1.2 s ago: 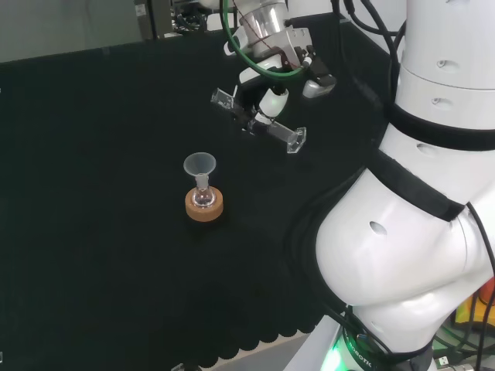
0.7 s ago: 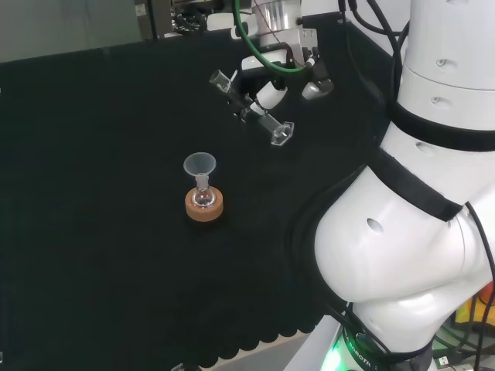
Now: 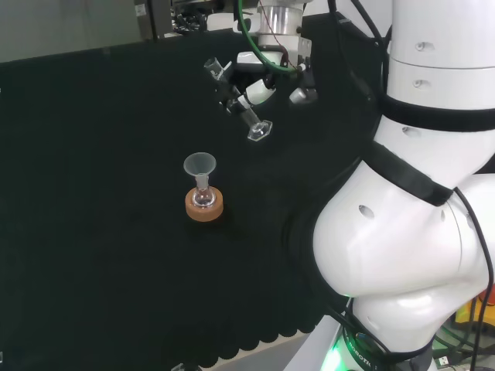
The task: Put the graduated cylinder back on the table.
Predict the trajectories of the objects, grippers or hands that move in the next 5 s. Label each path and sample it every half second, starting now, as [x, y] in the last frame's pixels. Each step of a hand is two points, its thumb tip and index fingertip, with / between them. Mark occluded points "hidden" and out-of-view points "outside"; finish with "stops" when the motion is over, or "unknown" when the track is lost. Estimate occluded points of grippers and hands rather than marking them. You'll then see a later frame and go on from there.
clear glass graduated cylinder: [237, 99] [227, 104] [219, 107] [217, 106] [217, 110] [217, 112] [218, 113] [221, 114] [223, 113] stops
five-fingered robot hand: [229, 109]/[219, 84] [220, 112]/[210, 90] [212, 115]/[203, 94] [210, 114]/[202, 94] [211, 117]/[203, 99] [210, 119]/[203, 103] [210, 121]/[204, 106] [212, 121]/[205, 106] [214, 120]/[205, 104] [214, 118]/[203, 98] [215, 115]/[203, 86]

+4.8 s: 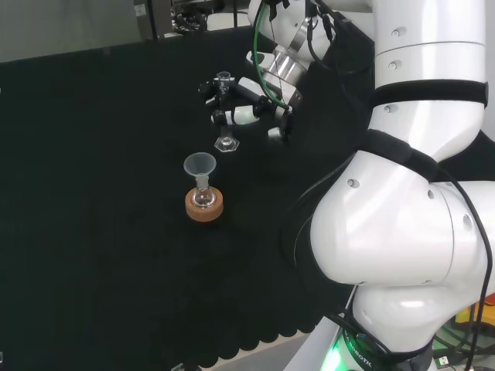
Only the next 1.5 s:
five-fingered robot hand: [213, 118]/[201, 91] [217, 111]/[205, 79] [226, 91]/[214, 55] [234, 70]/[224, 30]

